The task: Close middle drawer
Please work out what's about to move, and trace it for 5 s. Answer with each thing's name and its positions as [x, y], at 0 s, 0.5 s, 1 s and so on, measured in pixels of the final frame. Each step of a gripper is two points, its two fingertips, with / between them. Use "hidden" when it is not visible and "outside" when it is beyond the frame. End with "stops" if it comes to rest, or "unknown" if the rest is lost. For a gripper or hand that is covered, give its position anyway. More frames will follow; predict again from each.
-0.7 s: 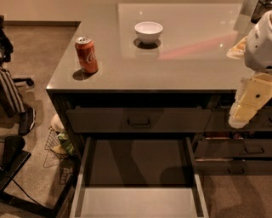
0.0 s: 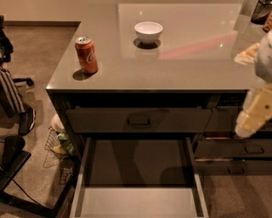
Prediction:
robot gripper: [235, 59]/[241, 134] [230, 77]/[232, 152] [224, 95]/[224, 170] [216, 121]/[213, 189] [202, 161]/[198, 212] [205, 202]/[201, 216] [207, 215]/[205, 216] outside outside outside outside

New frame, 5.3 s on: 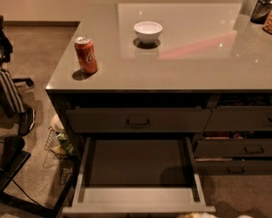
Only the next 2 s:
gray drawer with metal handle: [139, 177] [139, 169] [139, 160] [139, 156] [139, 155]
robot gripper: [176, 216]/[176, 216] [172, 212]/[172, 213] [164, 196]/[164, 198] [164, 191]/[164, 194] [163, 177]/[164, 180]

